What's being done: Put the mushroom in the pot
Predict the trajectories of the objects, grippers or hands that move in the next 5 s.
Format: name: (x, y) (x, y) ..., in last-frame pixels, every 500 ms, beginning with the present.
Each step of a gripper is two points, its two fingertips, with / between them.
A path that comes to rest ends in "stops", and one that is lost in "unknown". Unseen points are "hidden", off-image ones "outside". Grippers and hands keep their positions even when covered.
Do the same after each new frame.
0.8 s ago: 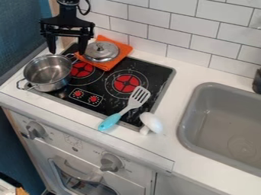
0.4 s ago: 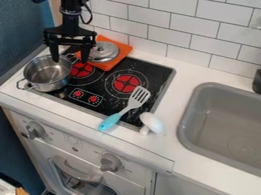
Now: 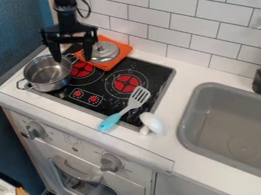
white toy mushroom: (151, 123) (151, 123) (151, 123) (151, 123) (153, 123) (159, 121) (156, 112) (136, 93) (101, 72) (61, 58) (49, 60)
black robot gripper: (59, 62)/(88, 61) (79, 71)/(109, 65) (112, 91)/(144, 85) (121, 111)/(153, 107) (133, 124)/(163, 121) (146, 128)/(175, 124) (144, 120)/(170, 115) (124, 100)/(150, 95) (89, 79)/(114, 74) (51, 67)/(74, 60) (39, 68)/(62, 61)

